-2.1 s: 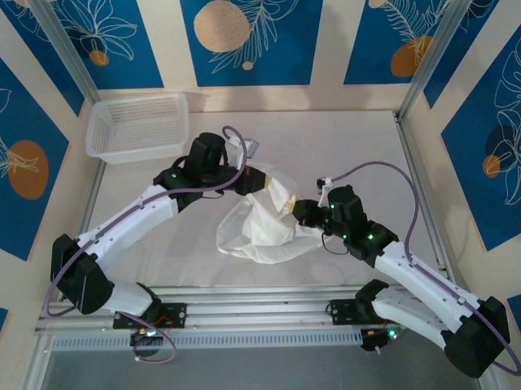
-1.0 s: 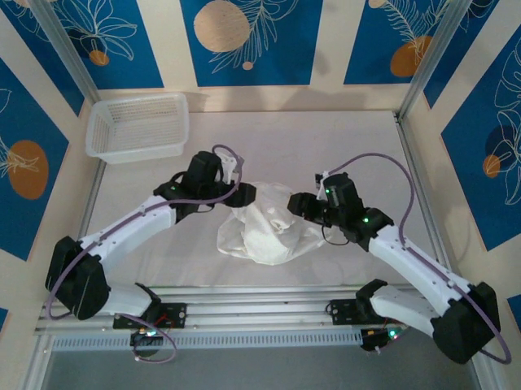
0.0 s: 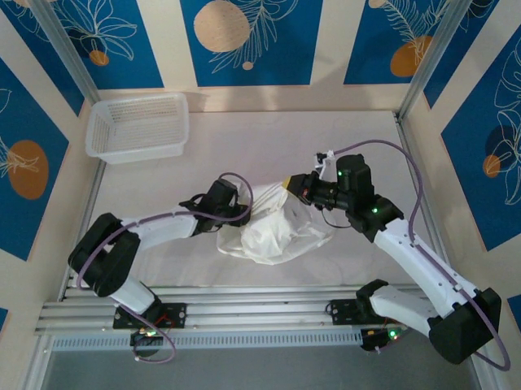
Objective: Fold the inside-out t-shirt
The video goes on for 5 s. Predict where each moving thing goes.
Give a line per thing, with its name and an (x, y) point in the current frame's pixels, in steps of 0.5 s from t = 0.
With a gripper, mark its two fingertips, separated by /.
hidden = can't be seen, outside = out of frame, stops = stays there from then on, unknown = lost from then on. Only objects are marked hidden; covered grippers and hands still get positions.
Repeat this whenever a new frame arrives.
robot's left gripper: (234, 211)/(246, 213) (239, 185)/(251, 192) (272, 202)/(277, 204) (268, 187)/(268, 187) (268, 186)/(268, 186) (268, 186)/(268, 186) (253, 178)/(253, 178) (255, 196)/(261, 199) (273, 196)/(285, 202) (280, 185)/(280, 185) (275, 179)/(275, 179)
robot's right gripper: (285, 183)/(285, 183) (284, 180)/(284, 180) (281, 179)/(281, 179) (294, 174)/(295, 175) (283, 207)/(290, 209) (274, 189)/(282, 186) (277, 191)/(277, 191) (283, 183)/(283, 183) (284, 183)/(284, 183) (292, 177)/(292, 177) (305, 189)/(313, 190)

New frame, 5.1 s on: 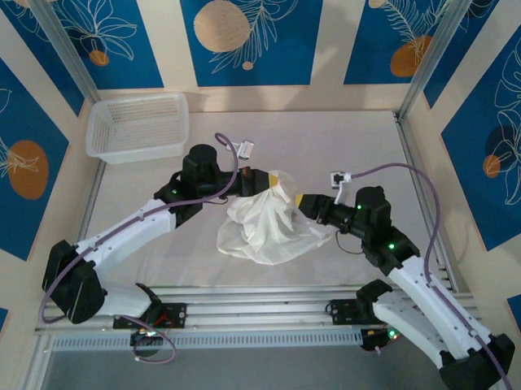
white t-shirt: (272, 222) (271, 223) (271, 221) (270, 221) (271, 224) (271, 224) (269, 223) (263, 222) (258, 228) (258, 226) (262, 209)
robot's left gripper: (276, 180)/(276, 180) (276, 179)/(276, 179) (276, 176)/(276, 176) (258, 164)/(258, 164) (234, 173)/(244, 173) (241, 195)/(255, 198) (261, 184)/(263, 184) (228, 169)/(228, 169) (148, 205)/(165, 204) (224, 187)/(245, 187) (244, 189)/(244, 189)
robot's right gripper: (298, 196)/(305, 197) (269, 225)/(274, 225) (283, 207)/(298, 197) (279, 196)/(280, 195) (284, 194)/(285, 194) (283, 194)/(283, 193) (280, 197)/(281, 196) (267, 230)/(270, 225) (290, 190)/(304, 191) (282, 194)/(291, 196) (293, 155)/(294, 155)

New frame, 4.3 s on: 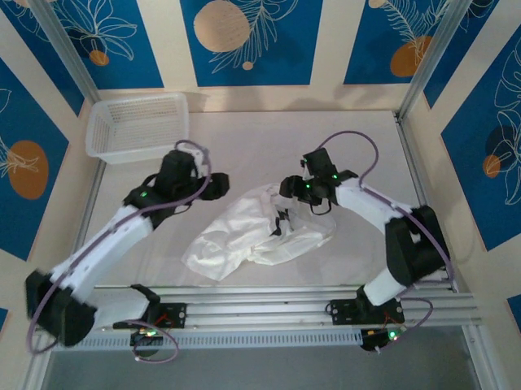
white t-shirt: (256, 232) (260, 215) (265, 199) (257, 212) (264, 214) (262, 213) (260, 213) (259, 218) stops
robot's left gripper: (205, 180)/(225, 180) (248, 198)/(248, 198) (218, 192)/(218, 192) (181, 201)/(195, 199) (240, 217)/(259, 218) (249, 210)/(250, 210) (248, 188)/(248, 188) (222, 193)/(222, 193) (201, 204)/(212, 203) (227, 199)/(240, 197) (259, 210)/(259, 210)
robot's right gripper: (284, 191)/(300, 195) (285, 184)/(285, 184) (307, 139)/(307, 139) (288, 196)/(288, 196) (326, 204)/(336, 210) (291, 191)/(303, 191) (259, 192)/(271, 181) (256, 198)/(256, 198) (266, 187)/(266, 187) (264, 191)/(264, 191) (271, 187)/(272, 187)

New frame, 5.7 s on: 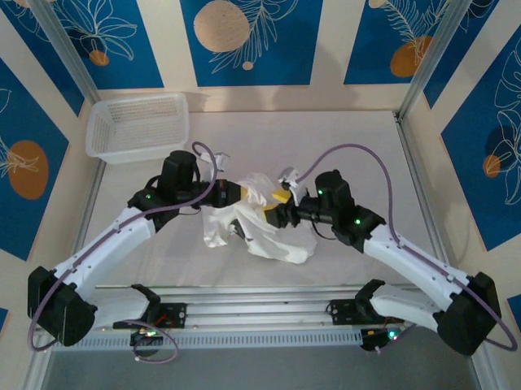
robot's left gripper: (245, 193)/(246, 193) (227, 193)/(231, 193) (237, 197)/(249, 198) (248, 199)/(248, 199) (232, 199)/(232, 199) (229, 188)/(243, 195) (256, 196)/(257, 196) (258, 197)/(258, 197) (259, 199)/(259, 199) (236, 191)/(241, 192) (246, 193)/(257, 203)
robot's right gripper: (263, 209)/(273, 195) (252, 193)/(253, 192) (264, 191)/(265, 191) (265, 191)/(268, 190) (281, 191)/(281, 191) (275, 189)/(276, 189) (267, 194)/(267, 193) (287, 191)/(295, 190) (280, 210)/(290, 207) (290, 202)/(290, 202) (279, 198)/(280, 198)

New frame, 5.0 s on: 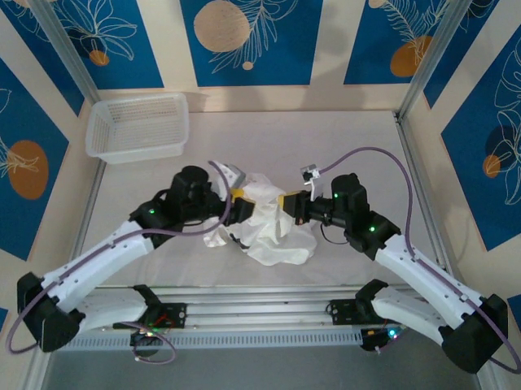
robot's left gripper: (243, 193)/(254, 202) (251, 197)/(263, 209) (248, 189)/(248, 189) (258, 200)/(265, 208) (259, 191)/(271, 203) (265, 193)/(265, 193) (265, 185)/(265, 185) (254, 180)/(254, 180) (267, 192)/(267, 192) (286, 214)/(296, 224) (239, 185)/(259, 201)
robot's right gripper: (280, 198)/(280, 198) (278, 200)/(278, 199) (279, 201)/(280, 201) (281, 203)/(282, 203) (282, 204)/(282, 203) (286, 202)/(286, 202) (283, 205)/(296, 198) (275, 206)/(288, 200) (279, 227)/(292, 221) (316, 208)/(332, 207) (307, 216)/(324, 216)

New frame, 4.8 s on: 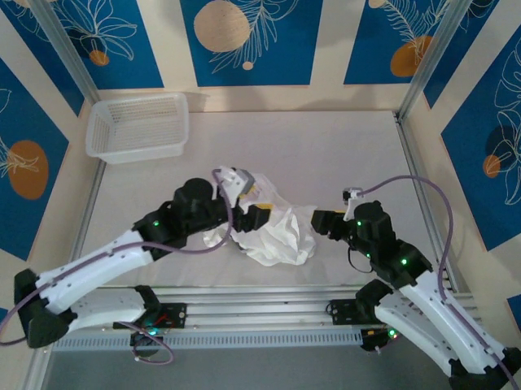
white t-shirt: (261, 223) (261, 223) (261, 223) (261, 223) (262, 223) (262, 223) (262, 223) (276, 207) (279, 202) (294, 187) (279, 205)
robot's left gripper: (254, 188)/(271, 205) (234, 190)/(255, 205) (230, 191)/(252, 204) (230, 192)/(252, 205) (231, 195)/(253, 207) (232, 195)/(254, 207) (233, 195)/(254, 207) (282, 232)/(296, 246) (307, 234)/(321, 250) (250, 171)/(251, 171) (218, 167)/(225, 169)
robot's right gripper: (315, 212)/(331, 212) (288, 211)/(304, 211) (295, 207)/(300, 208) (293, 208)/(313, 208) (300, 220)/(314, 220) (293, 212)/(302, 208) (296, 211)/(296, 211) (330, 145)/(330, 145) (340, 146)/(340, 147) (420, 127)/(420, 128) (408, 153)/(408, 153)

